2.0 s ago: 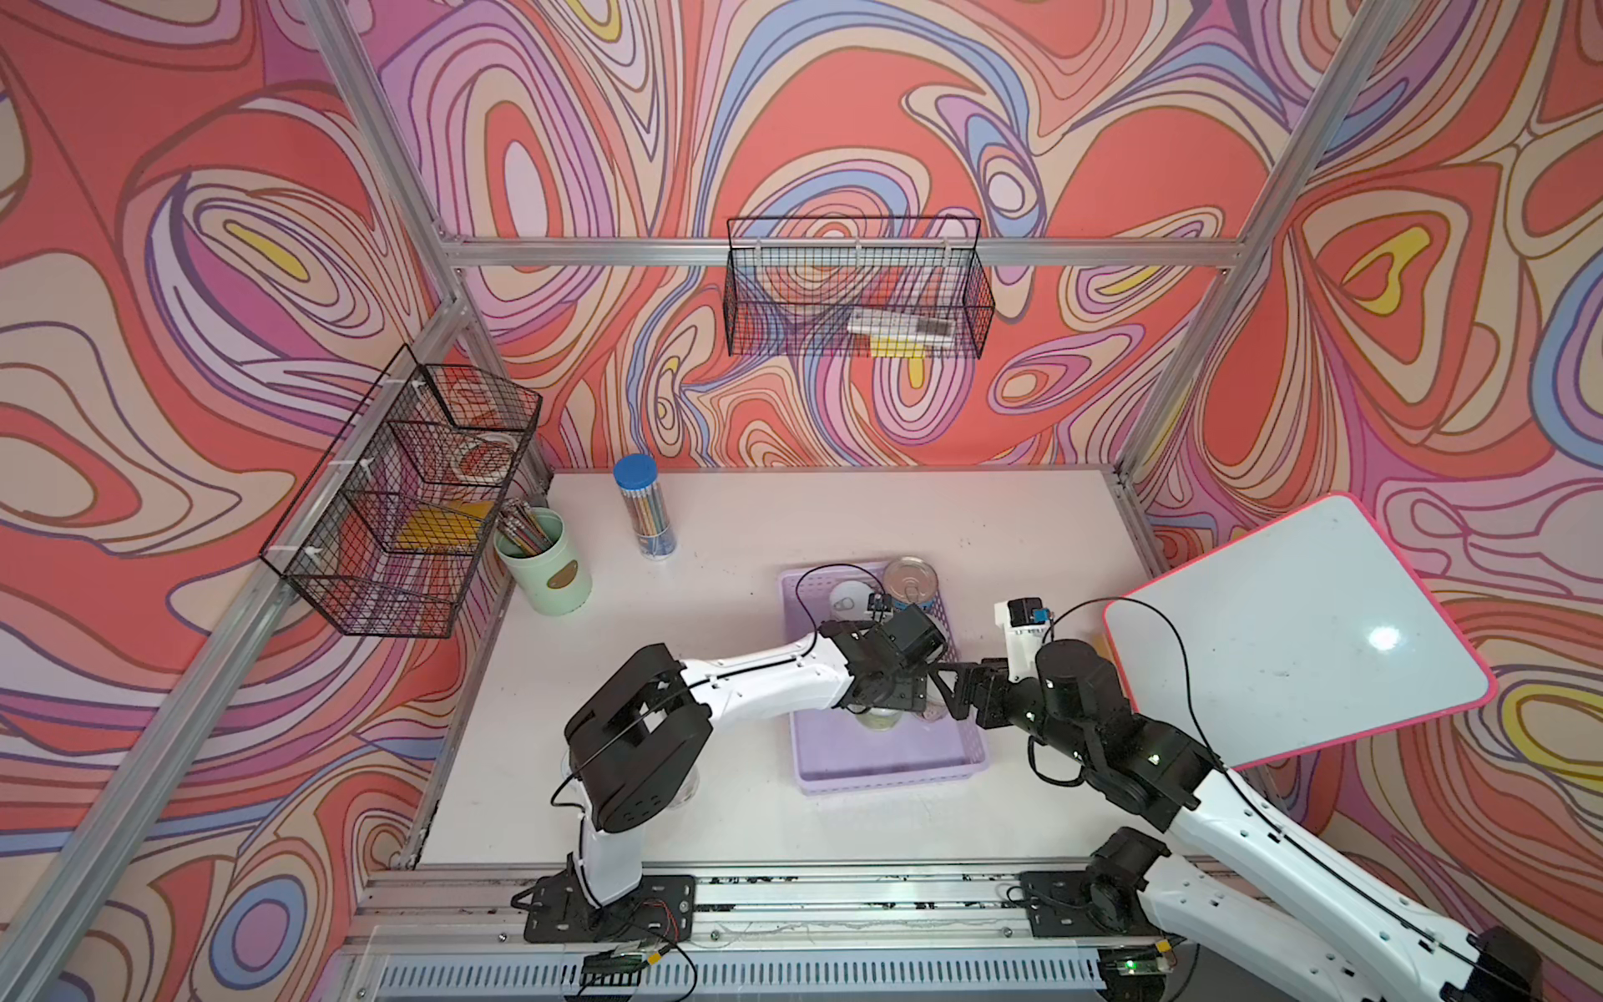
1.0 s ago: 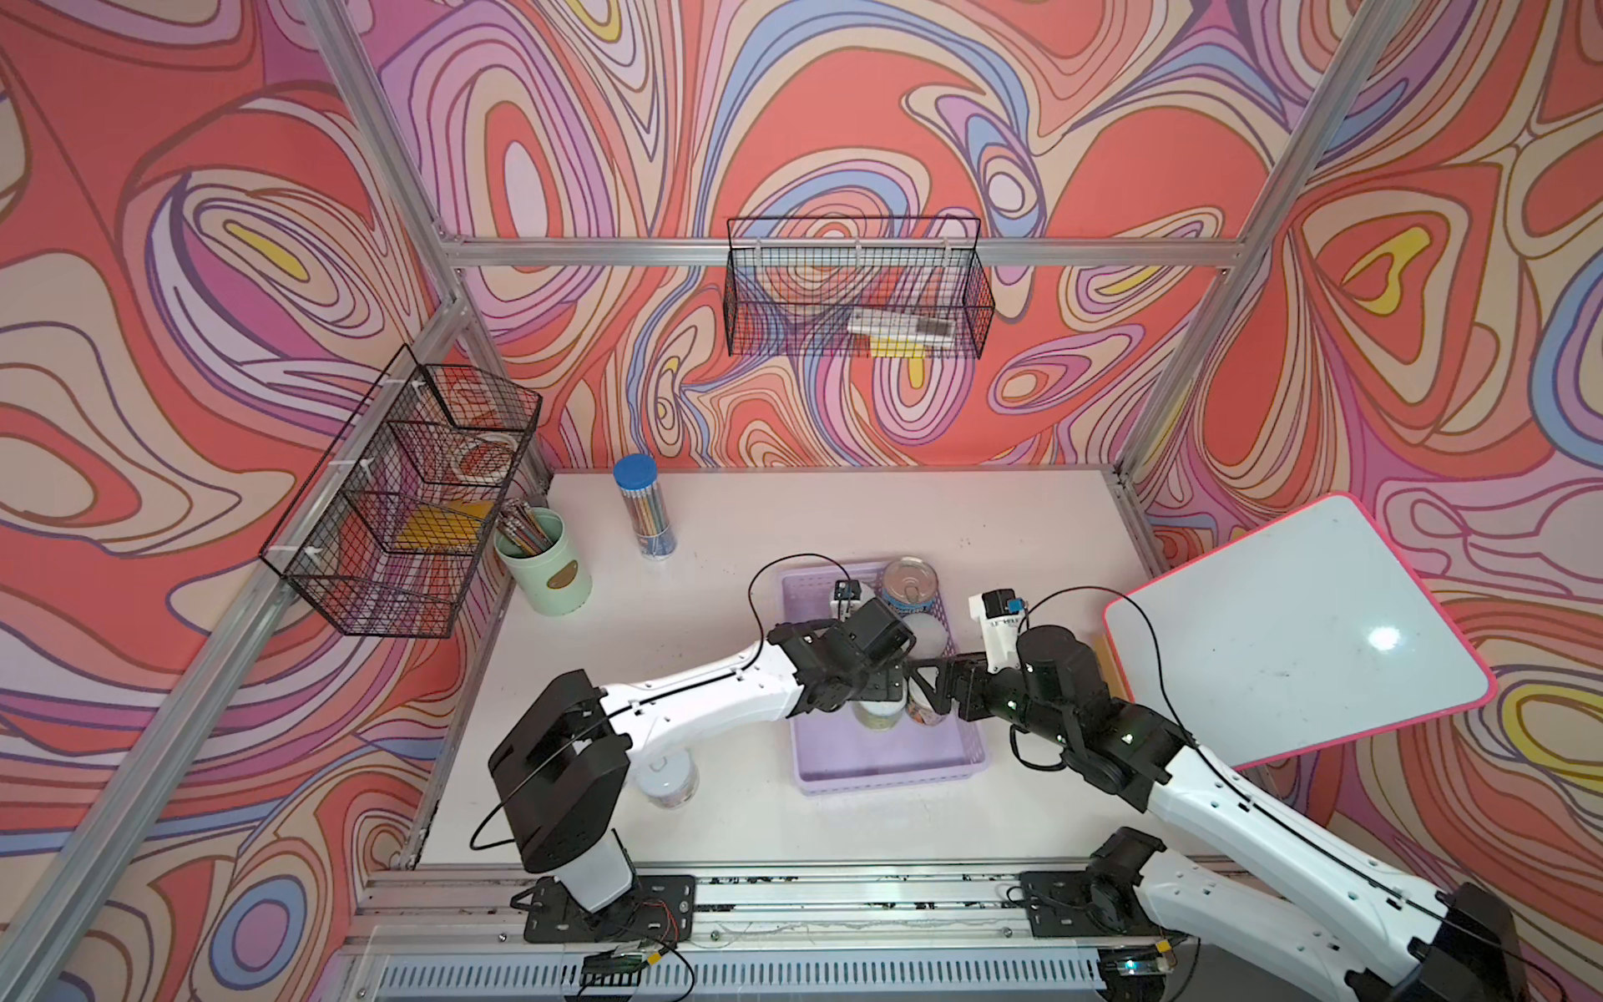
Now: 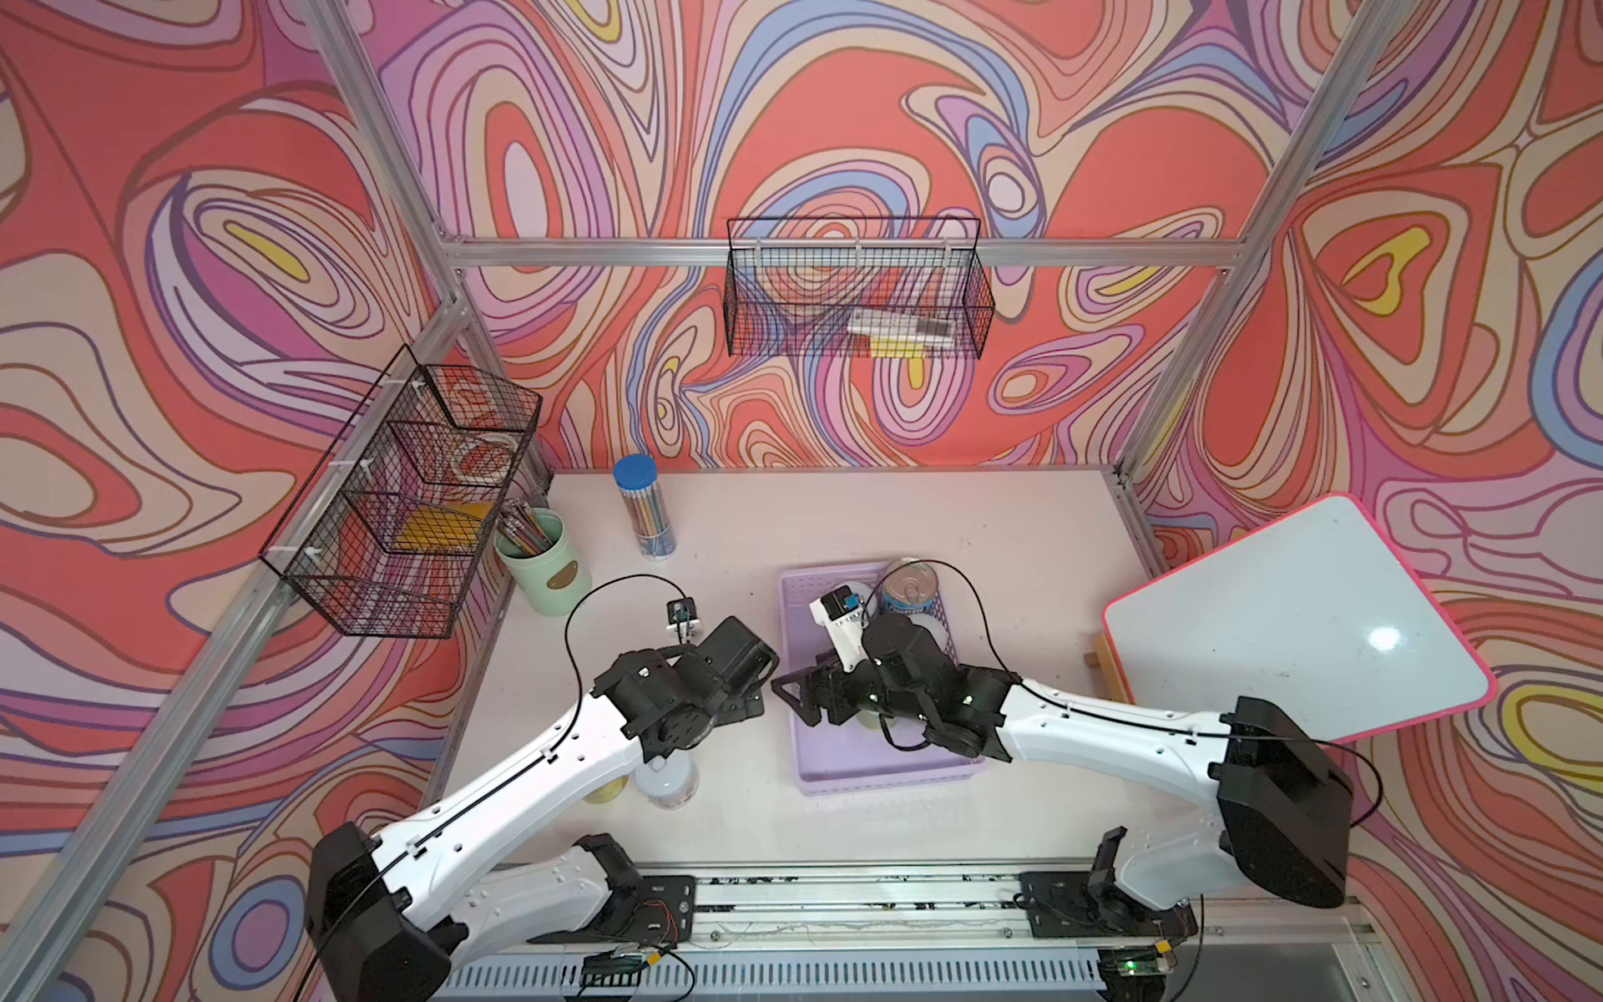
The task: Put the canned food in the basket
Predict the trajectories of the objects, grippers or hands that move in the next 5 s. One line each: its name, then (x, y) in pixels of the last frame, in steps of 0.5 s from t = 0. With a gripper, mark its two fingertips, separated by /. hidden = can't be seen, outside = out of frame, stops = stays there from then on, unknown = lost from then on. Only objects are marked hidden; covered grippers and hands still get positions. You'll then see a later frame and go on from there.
pale pink can with silver lid: (664, 774) (664, 774) (666, 775) (668, 776) (669, 777) (668, 774) (673, 757) (688, 729) (723, 697) (784, 674) (818, 646)
robot's left gripper: (670, 701)/(740, 684) (617, 768)/(687, 737) (624, 783)/(690, 747) (631, 788)/(693, 750) (641, 783)/(694, 752) (643, 782)/(692, 753) (645, 749)/(695, 724) (654, 732)/(706, 712) (696, 692)/(748, 683) (762, 668)/(812, 671) (804, 625)/(848, 647)
robot's right gripper: (775, 685)/(816, 662) (753, 711)/(792, 678) (754, 713)/(793, 675) (752, 712)/(791, 673) (753, 711)/(791, 672) (753, 711)/(792, 671) (757, 699)/(797, 658) (760, 692)/(802, 652) (804, 669)/(848, 635) (858, 654)/(903, 628) (886, 658)/(932, 631)

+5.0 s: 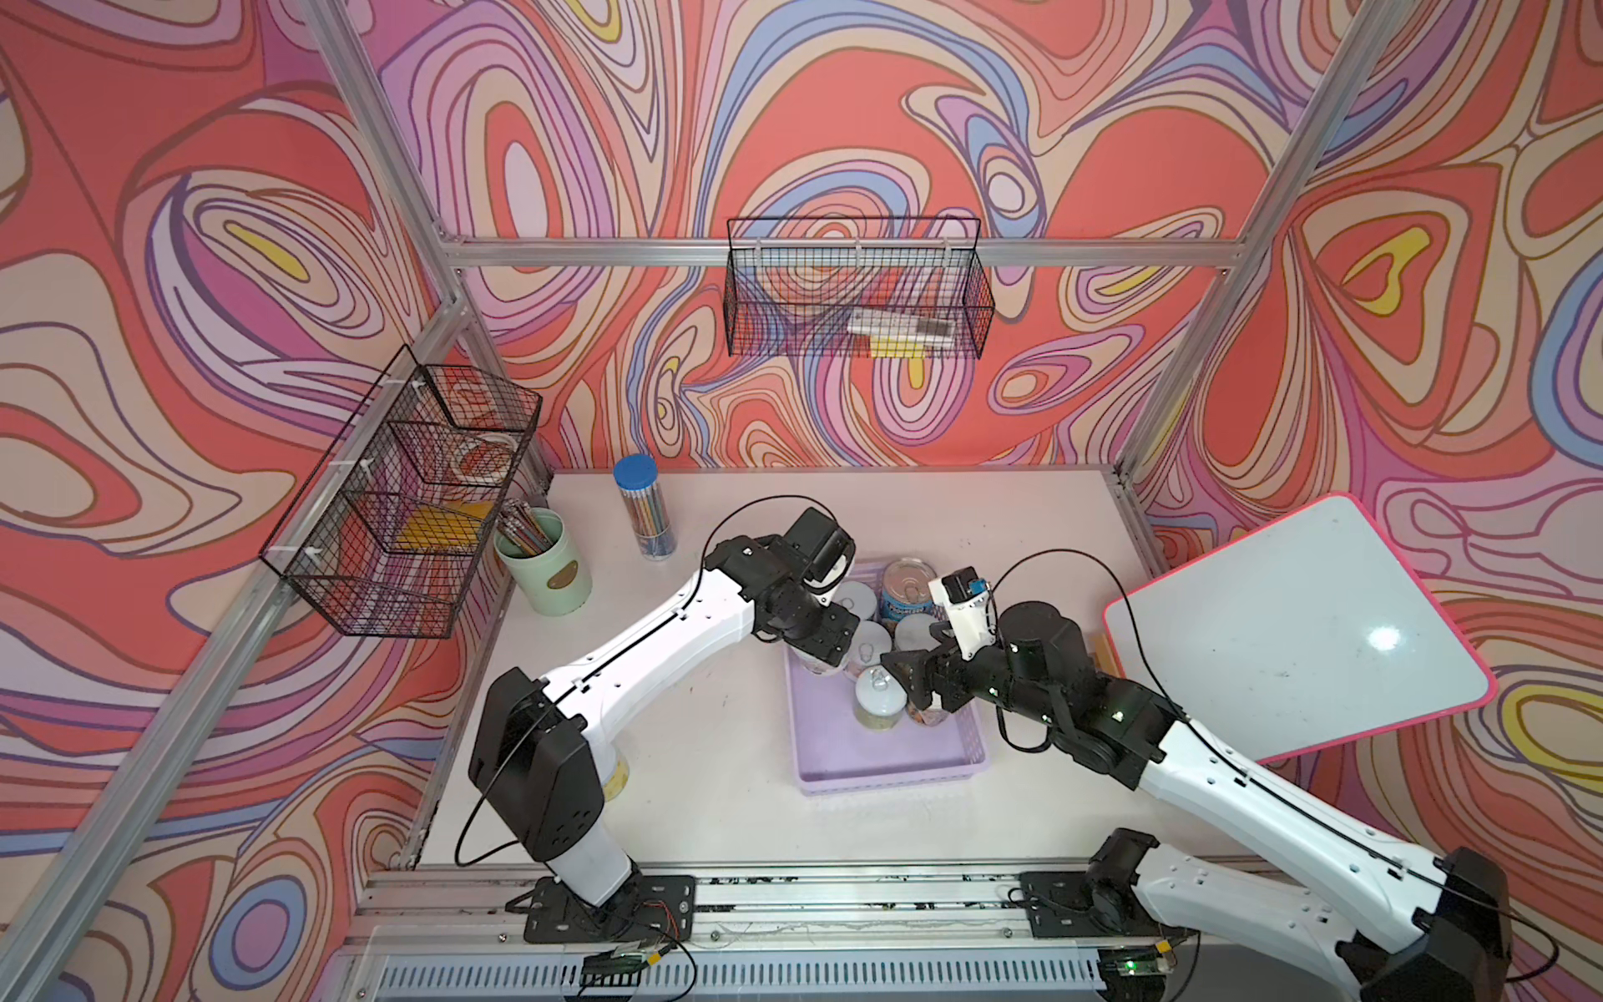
pale pink can with silver lid: (817, 646) (825, 640) (812, 637) (809, 634) (809, 624) (809, 610) stops
robot's left gripper: (802, 626)/(847, 648) (816, 623)/(851, 654) (800, 615)/(836, 644) (801, 615)/(835, 642) (799, 606)/(833, 633) (797, 590)/(831, 618) (797, 593)/(830, 621) (793, 586)/(832, 619) (789, 592)/(836, 621) (734, 603)/(792, 615) (653, 636)/(720, 624)
robot's right gripper: (884, 658)/(930, 631) (893, 665)/(936, 638) (899, 663)/(944, 636) (896, 656)/(940, 631) (886, 646)/(931, 622) (885, 646)/(929, 623) (884, 647)/(928, 624) (884, 647)/(928, 624) (867, 636)/(910, 615) (810, 647)/(854, 622) (744, 674)/(792, 652)

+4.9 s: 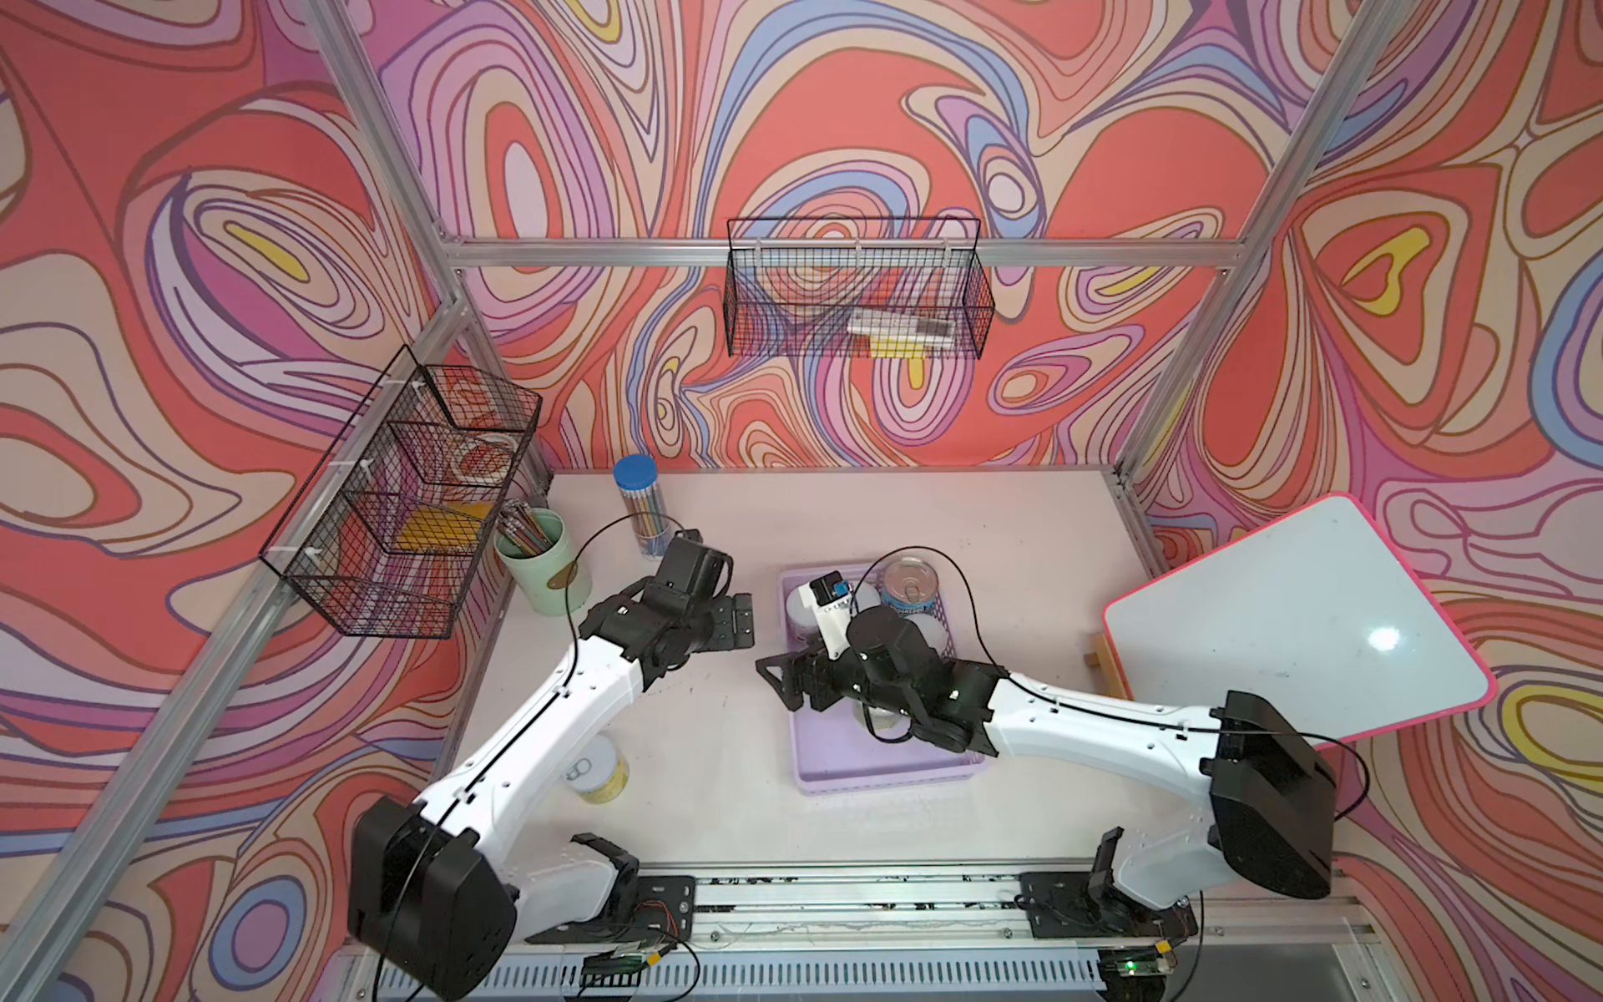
yellow can with silver lid: (596, 772) (596, 772) (596, 772) (600, 769) (612, 758) (620, 749) (624, 744) (624, 744) (625, 744) (632, 733) (656, 699)
robot's left gripper: (678, 622)/(743, 617) (589, 692)/(657, 660) (561, 751)/(622, 702) (561, 789)/(612, 732) (587, 781)/(633, 729) (598, 762)/(646, 714) (597, 758)/(646, 716) (594, 757)/(641, 721) (596, 755)/(640, 721) (602, 735)/(647, 702) (626, 705)/(675, 678)
robot's right gripper: (759, 665)/(806, 640) (701, 689)/(751, 677) (691, 660)/(737, 663) (689, 654)/(736, 649) (697, 670)/(743, 666) (699, 670)/(745, 666) (704, 665)/(751, 658) (706, 666)/(754, 659) (708, 668)/(756, 661) (712, 654)/(760, 645) (727, 654)/(776, 645)

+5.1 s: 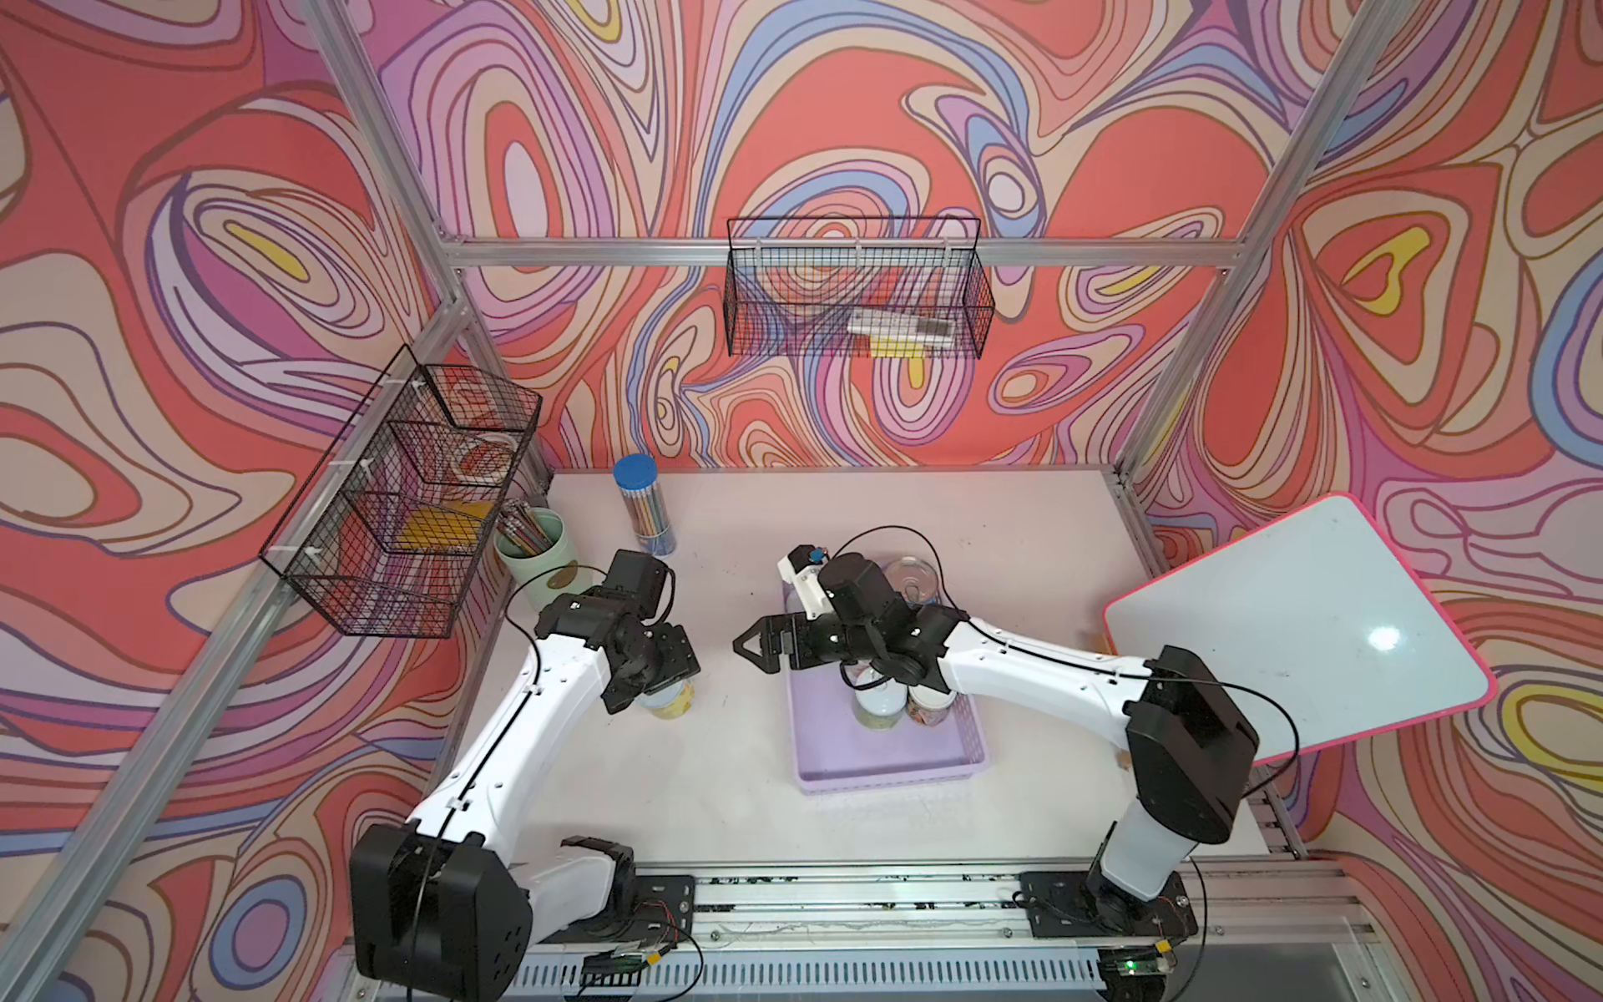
yellow can with silver lid: (664, 689) (728, 676) (774, 668) (800, 665) (818, 663) stops
robot's left gripper: (636, 692)/(685, 668) (690, 663)/(741, 652) (766, 647)/(814, 661) (803, 637)/(841, 664) (808, 641)/(843, 672) (804, 639)/(837, 671) (804, 632)/(837, 665) (803, 631)/(837, 666) (800, 627)/(837, 663) (793, 614)/(845, 647) (770, 591)/(833, 613)
robot's right gripper: (738, 645)/(786, 637) (792, 628)/(839, 625) (856, 633)/(905, 622) (897, 645)/(947, 632) (904, 656)/(954, 641) (906, 655)/(957, 640) (906, 657)/(957, 641) (906, 656)/(956, 642) (905, 657)/(955, 643) (893, 646)/(941, 630) (891, 602)/(941, 588)

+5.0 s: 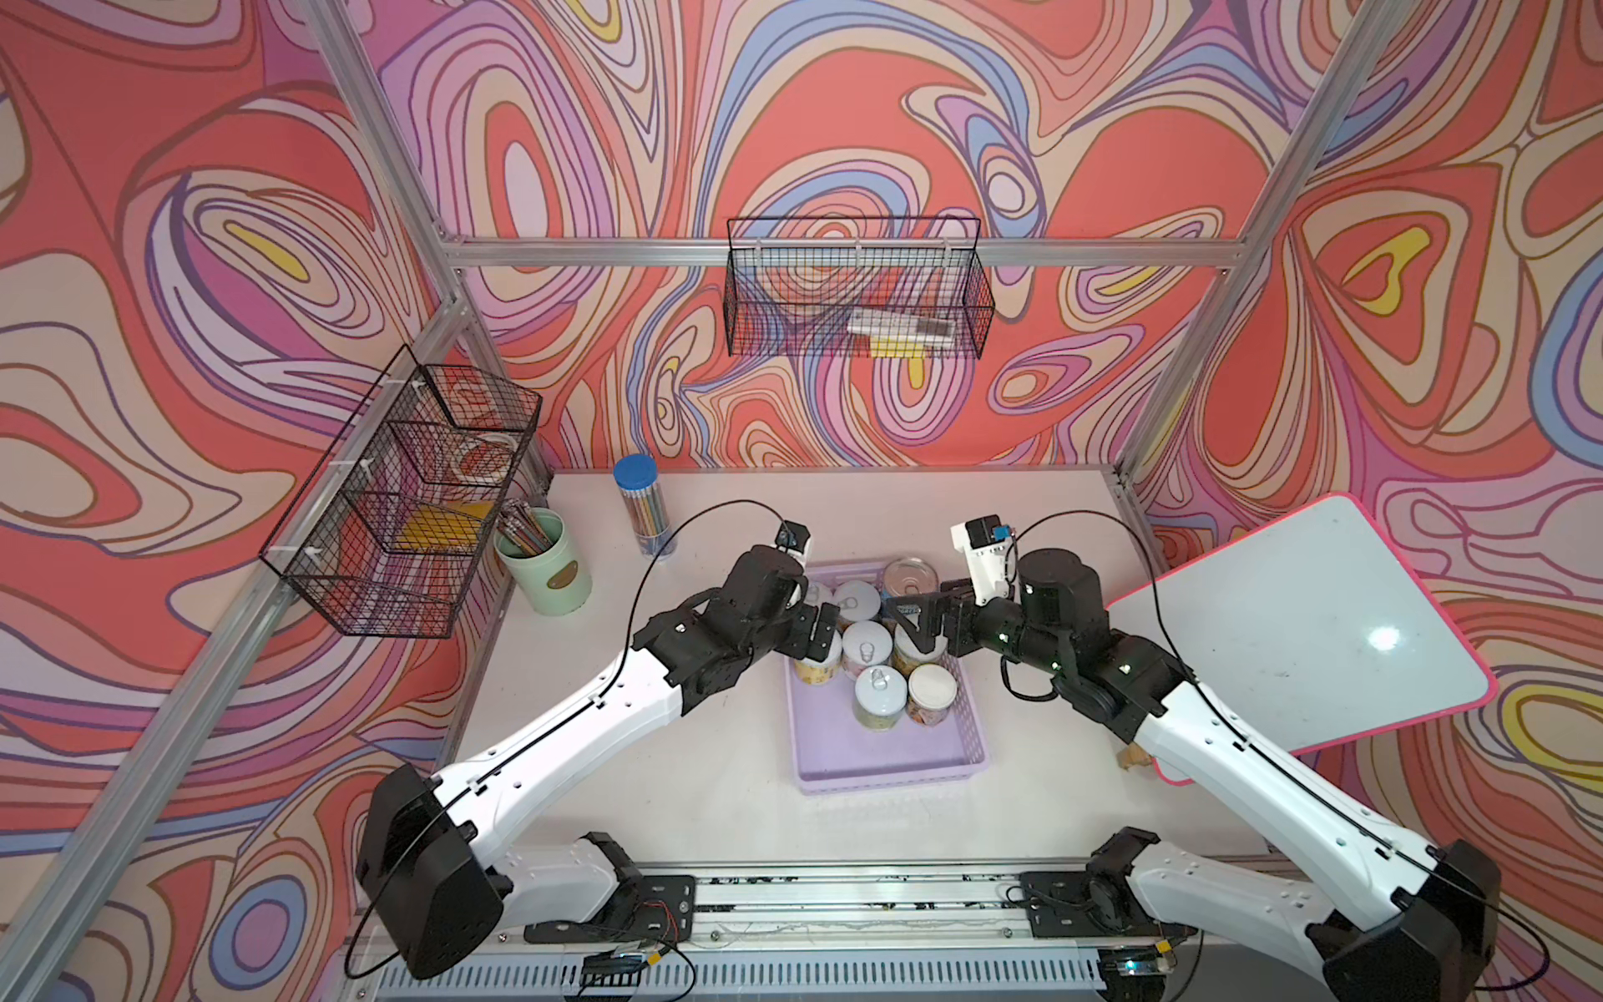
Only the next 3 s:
robot's left gripper: (770, 591)/(833, 614) (736, 554)/(799, 570) (665, 569)/(727, 572) (627, 599)/(690, 601) stops
robot's right gripper: (891, 603)/(941, 588) (906, 546)/(971, 525) (972, 500)/(1039, 488) (1022, 529)/(1087, 532) (1014, 578)/(1075, 583) stops

